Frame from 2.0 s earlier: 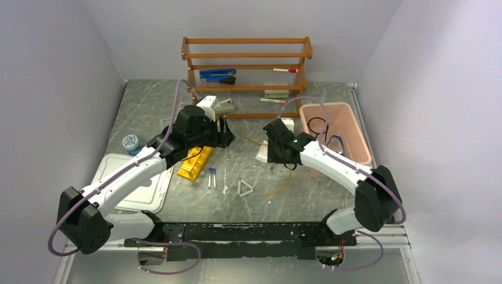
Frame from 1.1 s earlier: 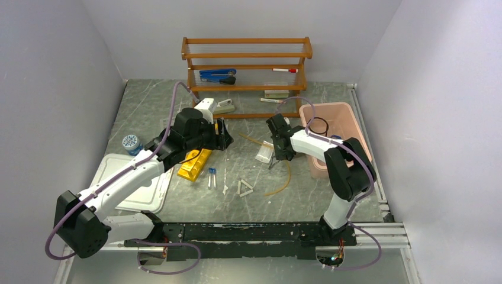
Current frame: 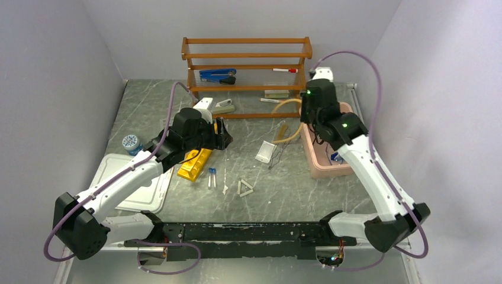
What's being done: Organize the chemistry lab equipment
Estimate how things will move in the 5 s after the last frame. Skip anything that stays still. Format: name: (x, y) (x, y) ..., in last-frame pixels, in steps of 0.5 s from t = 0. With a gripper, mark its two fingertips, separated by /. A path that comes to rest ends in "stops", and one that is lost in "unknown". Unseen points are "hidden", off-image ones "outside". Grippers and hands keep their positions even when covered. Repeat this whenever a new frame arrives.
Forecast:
amber rubber tubing: (291, 122) (331, 126) (333, 135) (336, 144) stops
robot's left gripper: (218, 136)/(232, 138) (218, 135)/(231, 137) (219, 137)/(232, 140) (218, 139)/(232, 141) (221, 141)/(236, 145) (243, 156)/(254, 160) (229, 143)/(243, 145) (224, 142)/(238, 144) (220, 144)/(235, 145) stops
robot's right gripper: (307, 109)/(307, 109) (359, 108)/(359, 108) (354, 133)/(354, 133) (342, 133)/(346, 134) (337, 117)/(348, 120) (284, 128)/(294, 131) (269, 159)/(277, 162) (267, 170)/(275, 173) (258, 163)/(269, 167) (264, 163)/(269, 165) (268, 168)/(270, 169)

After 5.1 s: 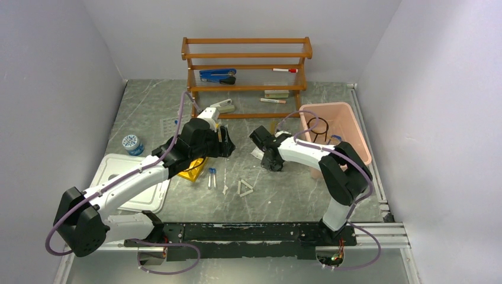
metal crucible tongs: (277, 146) (278, 144) (269, 139) (264, 134) (266, 130) (265, 127) (270, 124) (312, 117) (344, 113) (345, 121) (345, 129)
robot's left gripper: (219, 144)/(234, 146) (227, 147)/(242, 149) (248, 154)/(261, 152) (265, 148)/(270, 147) (268, 143)/(269, 143) (266, 135)/(266, 135) (262, 137)/(263, 138) (245, 127)/(256, 134) (238, 139)/(250, 145) (237, 144)/(248, 151) (238, 146)/(249, 151)
robot's right gripper: (270, 169)/(270, 169) (276, 167)/(277, 167) (271, 170)/(271, 170) (266, 168)/(266, 168) (262, 161)/(271, 160) (260, 125)/(271, 128) (259, 126)/(260, 126) (288, 104)/(290, 104) (340, 119)/(342, 119) (347, 131)/(349, 131) (337, 140)/(338, 140)

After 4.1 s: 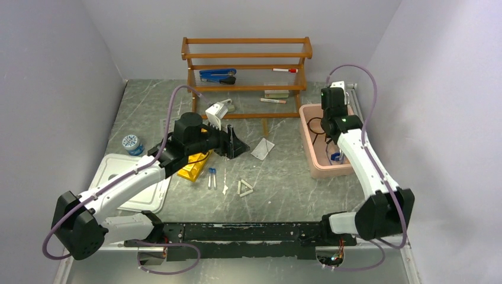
metal crucible tongs: (345, 115) (345, 123) (345, 131) (345, 139) stops
brown test tube brush: (266, 133) (266, 133) (266, 133) (266, 133) (266, 133) hidden hidden hidden hidden (284, 92) (305, 109)
robot's left gripper: (238, 141)/(249, 147) (238, 145)/(249, 151) (238, 146)/(249, 151) (239, 147)/(250, 152) (235, 147)/(247, 152) (223, 142)/(238, 146) (224, 143)/(238, 148) (226, 146)/(240, 150) (229, 147)/(243, 150) (227, 141)/(241, 146) (226, 139)/(240, 144)
robot's right gripper: (341, 123)/(343, 123) (344, 135)/(346, 134) (336, 140)/(338, 140) (339, 134)/(347, 133) (325, 103)/(335, 103) (259, 136)/(262, 136) (262, 140)/(266, 140) (266, 137)/(268, 137) (268, 136)/(268, 136) (272, 117)/(272, 117) (319, 112)/(319, 112)

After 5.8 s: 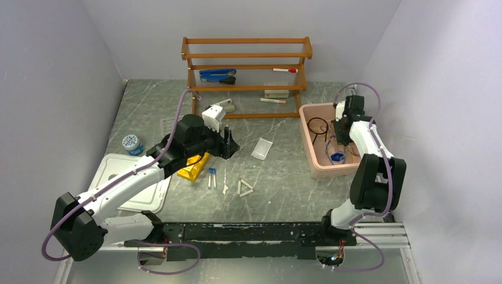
white clay triangle: (245, 188) (245, 188) (245, 188) (245, 188) (245, 188) (244, 181) (244, 162) (264, 133) (328, 126) (335, 151) (331, 156)
robot's left gripper: (225, 139)/(239, 146) (225, 140)/(239, 147) (217, 147)/(231, 152) (208, 168)/(218, 171) (211, 164)/(221, 167) (208, 161)/(218, 163) (204, 156)/(214, 158) (203, 152)/(214, 154) (206, 151)/(217, 154) stops
robot's right gripper: (342, 143)/(342, 143) (339, 129)/(346, 128) (298, 106)/(305, 106) (256, 145)/(261, 144) (243, 183)/(250, 180) (243, 185)/(247, 183) (245, 177)/(246, 176) (271, 129)/(271, 129) (343, 123)/(343, 123) (345, 148)/(346, 148) (343, 148)/(348, 151)

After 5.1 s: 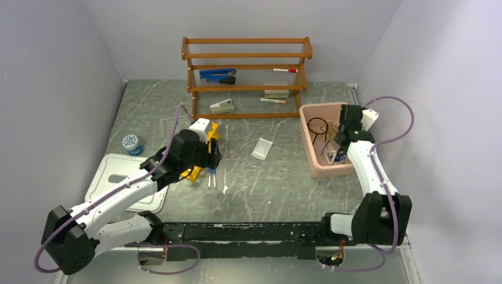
small white plastic bag: (262, 149) (262, 149) (262, 149) (262, 149) (262, 148) hidden hidden hidden (329, 152) stops
robot's right gripper: (343, 140)/(349, 144) (299, 117)/(310, 122) (261, 144)/(277, 146) (260, 150)/(274, 151) (260, 148)/(268, 149) (264, 146)/(265, 146) (284, 118)/(284, 118) (342, 129)/(342, 129) (334, 153)/(335, 154) (338, 138)/(343, 142) (318, 118)/(323, 122)

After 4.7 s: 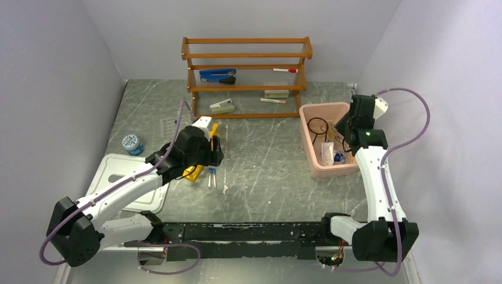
robot's left gripper: (209, 153)/(223, 155) (206, 157)/(217, 158) (190, 139)/(205, 140) (182, 140)/(199, 140) (182, 141)/(199, 142) (183, 142)/(199, 142) (189, 147)/(208, 148) (212, 161)/(228, 165) (227, 168)/(235, 170) (229, 169)/(231, 170) (231, 162)/(234, 163)
robot's right gripper: (341, 125)/(346, 129) (280, 126)/(286, 128) (225, 155)/(234, 157) (213, 148)/(222, 152) (217, 149)/(224, 153) (221, 149)/(224, 151) (233, 146)/(236, 148) (237, 144)/(240, 146) (238, 151)/(240, 154) (236, 151)/(241, 156) (236, 148)/(239, 151)

